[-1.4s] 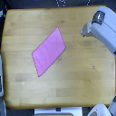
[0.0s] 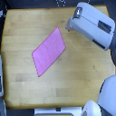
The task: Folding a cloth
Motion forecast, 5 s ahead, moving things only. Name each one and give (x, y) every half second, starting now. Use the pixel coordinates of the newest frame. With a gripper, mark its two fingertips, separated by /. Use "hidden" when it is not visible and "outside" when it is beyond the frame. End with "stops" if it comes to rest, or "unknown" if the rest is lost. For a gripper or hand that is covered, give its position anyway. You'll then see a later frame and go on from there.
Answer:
pink cloth: (48, 52) (48, 52) (48, 52) (48, 52) (48, 52) (48, 52) (48, 52) (49, 52) (49, 52) (49, 52) (45, 56)
robot gripper: (66, 28)/(69, 31) (62, 30)/(65, 33) (58, 32)/(60, 35) (55, 35)/(58, 38) (54, 35)/(57, 37) (53, 36)/(56, 38) (55, 39)/(56, 40) (55, 39)/(56, 40) (55, 38)/(56, 39) (55, 37)/(56, 37) (49, 43)/(50, 44)

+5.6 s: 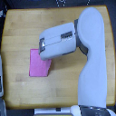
pink cloth: (40, 62) (39, 62) (38, 62) (33, 64) (30, 65) (29, 64) (28, 64) stops
robot gripper: (40, 53)/(41, 54) (36, 53)/(36, 54) (32, 54)/(32, 55) (26, 58)/(27, 59) (22, 60)/(23, 61) (21, 59)/(22, 60) (20, 58)/(21, 59) (20, 57)/(21, 59) (19, 56)/(21, 59) (19, 55)/(21, 59) (19, 53)/(22, 56)

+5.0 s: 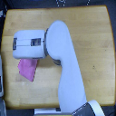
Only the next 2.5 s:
robot gripper: (19, 53)/(22, 56) (18, 40)/(21, 43) (21, 32)/(24, 36) (30, 28)/(34, 32) (46, 27)/(50, 31) (58, 28)/(62, 31)

